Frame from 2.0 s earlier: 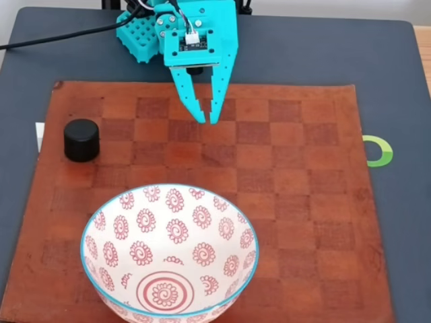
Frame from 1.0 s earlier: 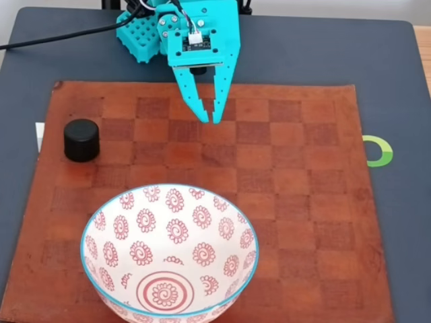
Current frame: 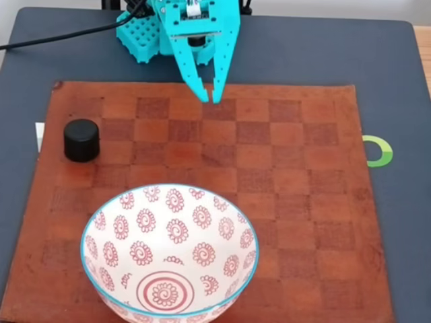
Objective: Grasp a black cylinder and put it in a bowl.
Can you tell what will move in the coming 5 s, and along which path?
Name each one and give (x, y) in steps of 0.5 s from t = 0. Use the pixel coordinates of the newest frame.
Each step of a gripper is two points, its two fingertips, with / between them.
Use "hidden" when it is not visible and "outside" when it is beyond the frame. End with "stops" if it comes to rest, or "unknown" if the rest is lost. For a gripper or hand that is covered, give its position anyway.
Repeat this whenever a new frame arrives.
turquoise gripper: (205, 102)/(216, 102) (193, 73)/(203, 75) (160, 88)/(175, 89) (126, 102)/(147, 104) (72, 124)/(121, 128) (46, 137)/(107, 143) (42, 141)/(104, 147) (56, 145)/(101, 147) (63, 146)/(101, 147) (65, 146)/(100, 146) (68, 139)/(104, 139)

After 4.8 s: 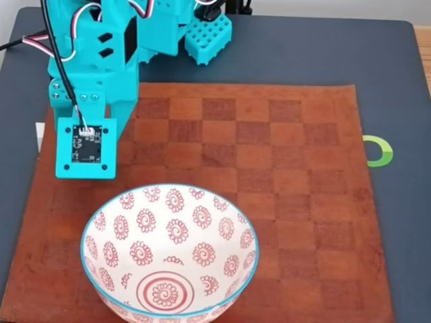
black cylinder: hidden hidden (111, 104) (137, 103) (160, 127) (170, 167) (180, 207) (186, 287) stops
turquoise gripper: (63, 145)/(99, 145) (74, 131)/(112, 130) (85, 118)/(125, 116) (113, 114)/(157, 109) (135, 140)/(181, 132) (145, 180)/(191, 171) (154, 221)/(201, 210) (129, 229)/(189, 218) (152, 174)/(170, 171) (145, 120)/(160, 122) (161, 109)/(176, 111)

